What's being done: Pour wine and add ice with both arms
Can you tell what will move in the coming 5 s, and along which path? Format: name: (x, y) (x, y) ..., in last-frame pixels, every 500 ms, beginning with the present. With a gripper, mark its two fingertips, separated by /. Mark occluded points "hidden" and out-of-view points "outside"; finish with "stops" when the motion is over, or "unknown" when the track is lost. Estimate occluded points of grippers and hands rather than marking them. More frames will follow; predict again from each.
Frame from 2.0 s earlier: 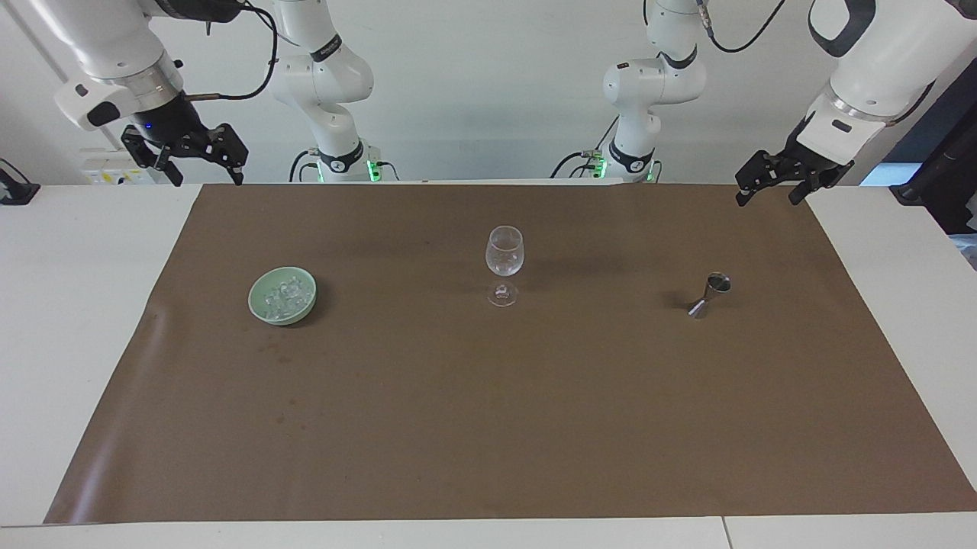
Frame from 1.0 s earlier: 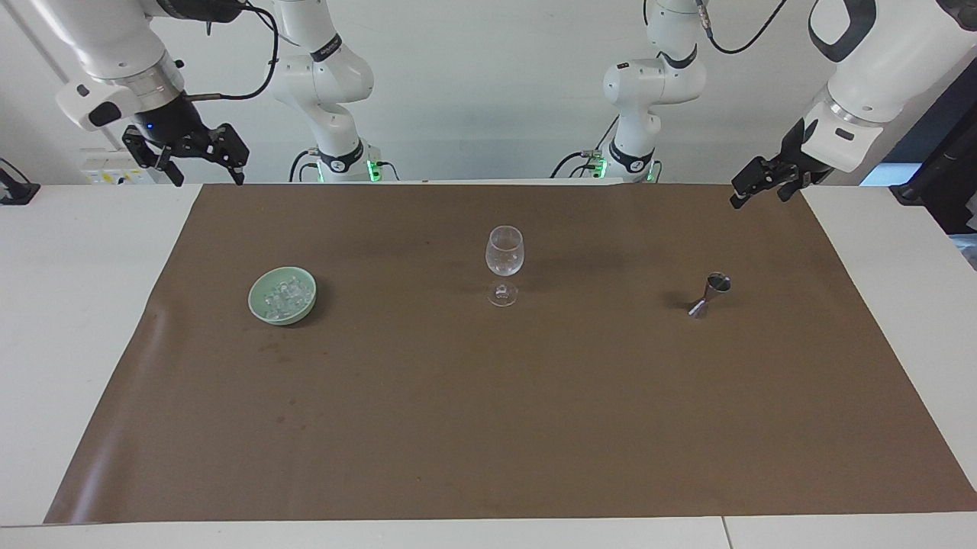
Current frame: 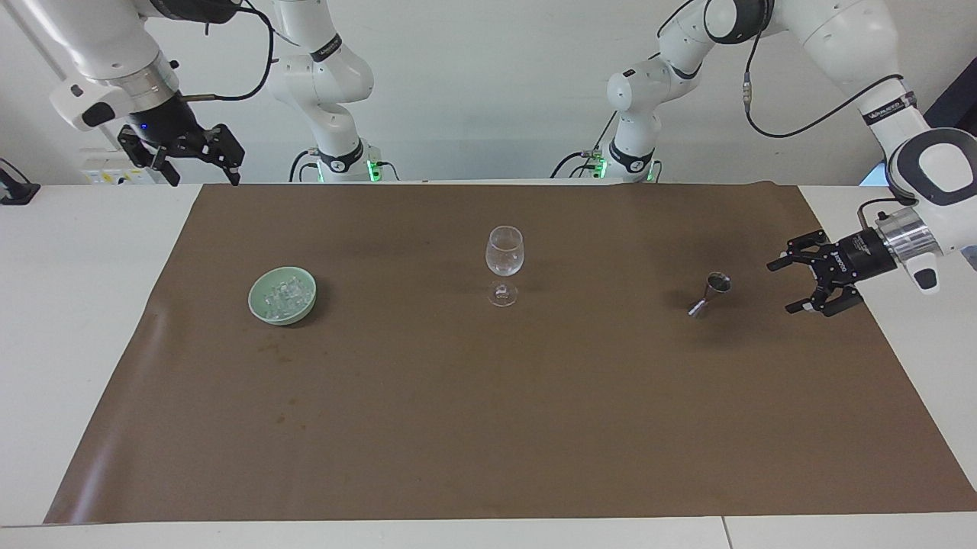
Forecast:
metal jigger: (708, 296) (708, 296) (708, 296) (708, 296) (708, 296) (708, 296) (710, 293) (696, 271) (656, 235) (594, 225) (561, 226)
robot's left gripper: (789, 309)/(771, 270) (766, 328)/(747, 290) (735, 311)/(713, 279) (725, 317)/(699, 286) (719, 317)/(693, 286) (714, 314)/(691, 288) (705, 305)/(699, 298) (698, 284)/(692, 276) (653, 246)/(648, 238) (581, 231)/(579, 222) (557, 238)/(555, 230)
robot's right gripper: (178, 182)/(234, 181) (178, 182)/(234, 181) (178, 182)/(234, 181) (178, 182)/(234, 181) (178, 182)/(234, 181) (178, 182)/(234, 181) (178, 182)/(234, 181) (178, 182)/(234, 181) (181, 188)/(237, 187) (242, 248)/(290, 238) (265, 285)/(296, 275)

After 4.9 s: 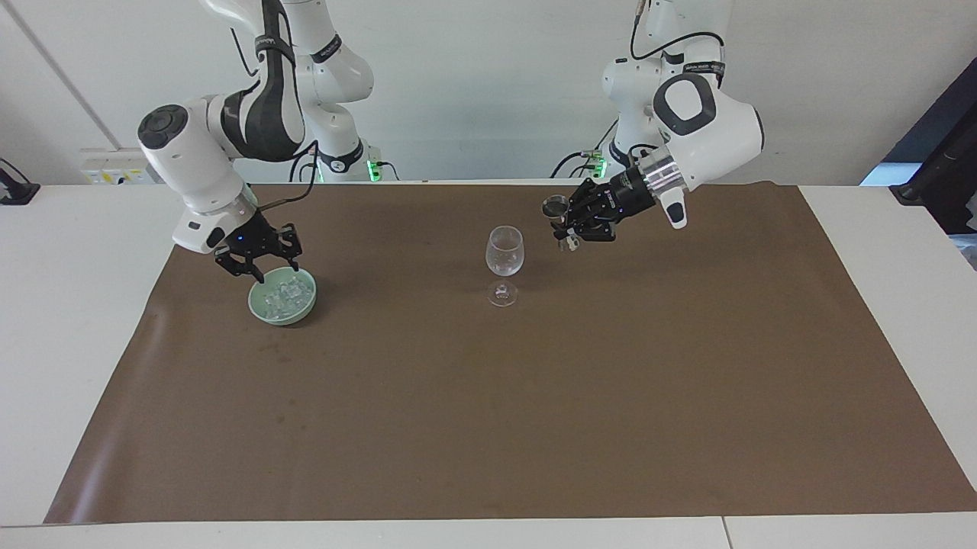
metal jigger: (563, 224) (549, 234) (543, 236) (543, 239) (544, 238) (544, 237) (541, 235) (540, 234) (543, 238) (577, 251) (636, 268)
clear ice cube: (289, 291) (289, 291) (289, 291) (289, 291) (289, 291) (289, 288) (283, 280) (279, 251) (315, 221) (412, 198) (485, 207)
robot's left gripper: (557, 236)/(555, 228) (547, 248)/(544, 240) (539, 247)/(538, 240) (540, 251)/(540, 244) (541, 249)/(542, 242) (545, 250)/(547, 244) (542, 247)/(545, 242) (543, 245)/(546, 240) (541, 249)/(542, 243) (567, 263)/(566, 255) (633, 280)/(628, 273)
robot's right gripper: (263, 280)/(294, 269) (271, 297)/(298, 287) (275, 297)/(299, 288) (277, 296)/(300, 287) (281, 294)/(299, 288) (285, 293)/(297, 289) (278, 285)/(290, 280) (268, 253)/(281, 248) (306, 220)/(320, 216) (396, 201)/(411, 198) (493, 201)/(507, 199)

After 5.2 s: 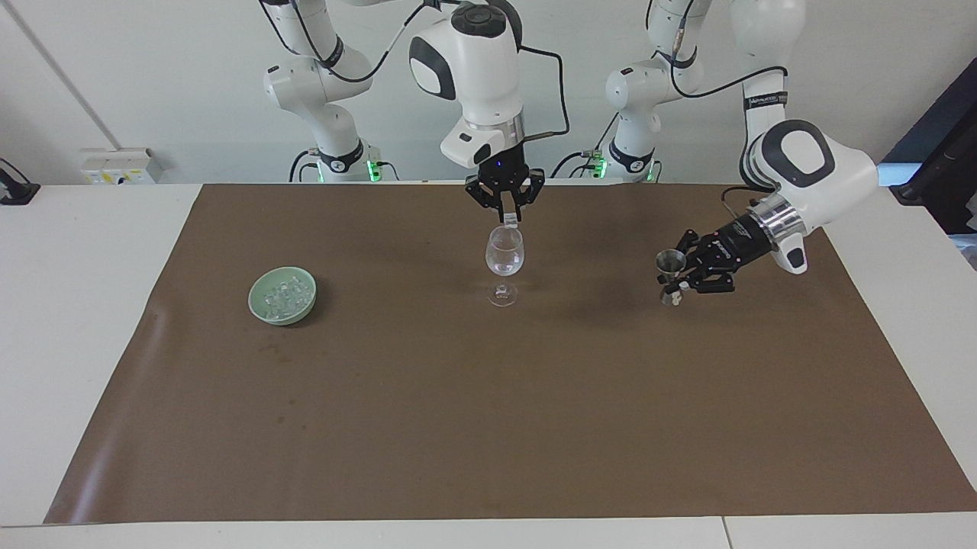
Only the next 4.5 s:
metal jigger: (670, 278) (723, 304) (743, 320) stops
clear ice cube: (510, 221) (507, 229) (505, 264) stops
robot's left gripper: (669, 292)/(663, 284) (719, 316)/(712, 308) (743, 333)/(736, 325) (736, 333)/(729, 326) (743, 337)/(722, 311) (772, 328)/(754, 296) (814, 300)/(809, 275) (767, 262)/(795, 246) (748, 247)/(794, 241) (755, 211)/(805, 210)
robot's right gripper: (503, 222)/(517, 220) (500, 227)/(515, 226) (482, 224)/(528, 220) (387, 226)/(440, 226) (268, 216)/(324, 219) (190, 174)/(245, 177) (188, 161)/(244, 159) (181, 165)/(236, 165) stops

